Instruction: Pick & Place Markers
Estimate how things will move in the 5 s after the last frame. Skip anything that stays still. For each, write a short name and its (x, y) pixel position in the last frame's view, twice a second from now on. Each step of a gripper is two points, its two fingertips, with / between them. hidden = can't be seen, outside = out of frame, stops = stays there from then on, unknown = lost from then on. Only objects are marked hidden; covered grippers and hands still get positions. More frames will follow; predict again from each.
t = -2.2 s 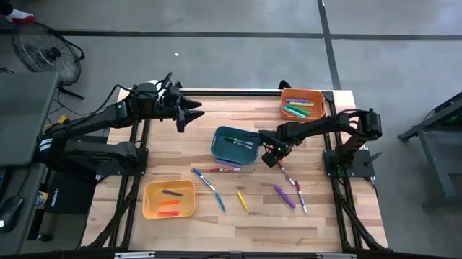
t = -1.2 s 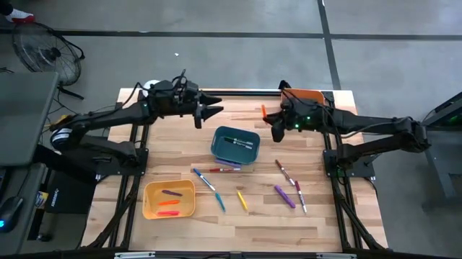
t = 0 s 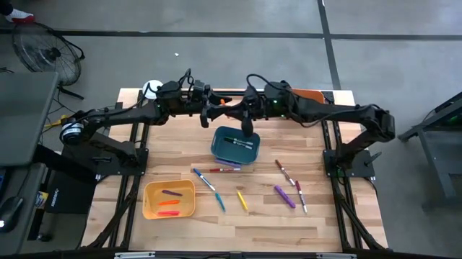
orange marker: (225, 108) (225, 108) (225, 108) (225, 108) (223, 112) (204, 128) (177, 153) (167, 168) hidden (165, 206) (165, 207)
robot's left gripper: (232, 100)/(232, 107) (232, 102)/(232, 107) (232, 104)/(232, 105) (232, 105)/(232, 105) (232, 105)/(232, 106) (211, 123)/(211, 124) (183, 157)/(183, 158) (165, 177)/(165, 178) (162, 191)/(162, 192) (166, 198)/(166, 199) (166, 199)/(166, 201)
robot's right gripper: (225, 113)/(225, 111) (225, 110)/(226, 109) (226, 111)/(226, 110) (226, 112)/(226, 110) (232, 110)/(234, 104) (251, 112)/(255, 104) (252, 111)/(257, 102) (252, 110)/(257, 103) (252, 111)/(257, 103) (255, 115)/(260, 106) (263, 114)/(265, 105)

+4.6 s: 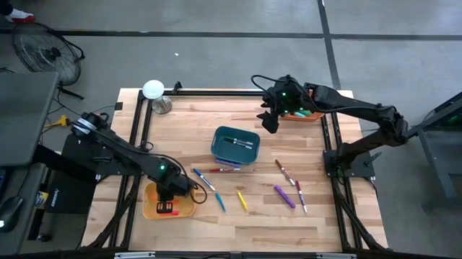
robot's left gripper: (167, 198)/(167, 199) (167, 199)/(167, 201) (161, 193)/(161, 198) (173, 161)/(175, 166) (189, 143)/(191, 148) (196, 145)/(198, 151) (197, 147)/(199, 153) stops
robot's right gripper: (257, 116)/(261, 107) (264, 114)/(267, 105) (266, 116)/(269, 106) (270, 126)/(275, 117) (281, 154)/(288, 147) (287, 169)/(294, 163) (286, 176)/(292, 170) (286, 180)/(292, 175) (286, 180)/(291, 175) (286, 180)/(290, 177) (288, 180)/(289, 180)

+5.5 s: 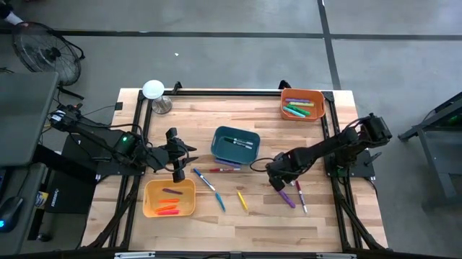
white marker with brown cap: (284, 172) (287, 169) hidden hidden (240, 142) stops
white marker with magenta cap: (301, 196) (303, 196) (308, 196) (312, 196) (315, 196) stops
robot's left gripper: (197, 150)/(198, 156) (196, 150)/(197, 156) (188, 141)/(190, 147) (181, 137)/(183, 143) (178, 133)/(180, 139) (174, 130)/(177, 136) (174, 129)/(176, 134) (173, 128)/(176, 134) (173, 129)/(176, 134) (173, 130)/(176, 135) (175, 135)/(177, 140)
robot's right gripper: (288, 180)/(289, 179) (289, 174)/(290, 173) (280, 159)/(280, 158) (259, 137)/(260, 136) (245, 141)/(245, 140) (242, 147)/(243, 146) (242, 149)/(243, 145) (245, 142)/(246, 138) (257, 132)/(260, 127) (286, 150)/(291, 147) (300, 175)/(305, 174)

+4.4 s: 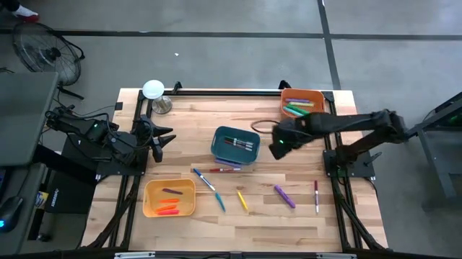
white marker with magenta cap: (316, 196) (316, 196) (316, 196) (316, 196) (318, 196) (318, 196) (317, 196) (316, 196) (315, 196) (311, 194) (300, 186)
robot's right gripper: (283, 146)/(287, 143) (298, 171)/(303, 170) (308, 193)/(314, 193) (312, 195)/(318, 195) (318, 195)/(323, 195) (315, 197)/(321, 197) (314, 198)/(318, 198) (314, 197)/(316, 197) (312, 196)/(314, 195) (309, 195)/(310, 194) (297, 188)/(298, 188)

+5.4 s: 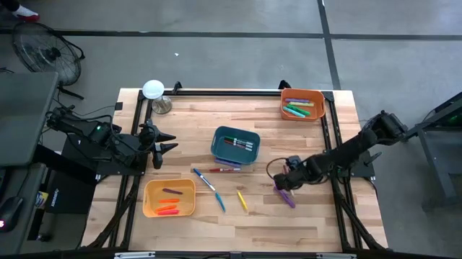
white marker with magenta cap: (289, 180) (274, 156) (256, 139) (242, 139) (239, 145) (238, 146) (235, 152) stops
robot's right gripper: (287, 180)/(288, 180) (273, 156)/(274, 156) (254, 134)/(254, 134) (244, 140)/(244, 140) (240, 145)/(240, 145) (238, 147)/(239, 145) (238, 149)/(239, 144) (235, 139)/(237, 134) (246, 146)/(249, 141) (258, 160)/(261, 155) (280, 191)/(284, 187)

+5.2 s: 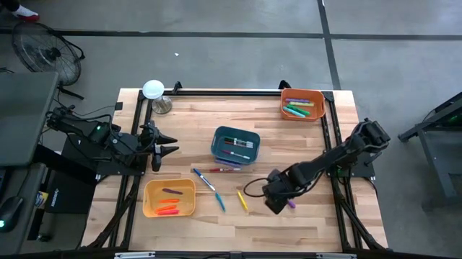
thick purple marker: (284, 196) (284, 196) (284, 196) (284, 196) (284, 196) (285, 196) (287, 191) (293, 166) (297, 134) (300, 116) (303, 108)
robot's right gripper: (280, 199)/(285, 194) (282, 197)/(289, 190) (281, 199)/(288, 192) (283, 200)/(289, 193) (282, 199)/(289, 192) (284, 196)/(287, 192) (286, 195)/(287, 193) (291, 169)/(293, 168) (296, 137)/(298, 135) (296, 115)/(298, 113) (302, 101)/(302, 99)

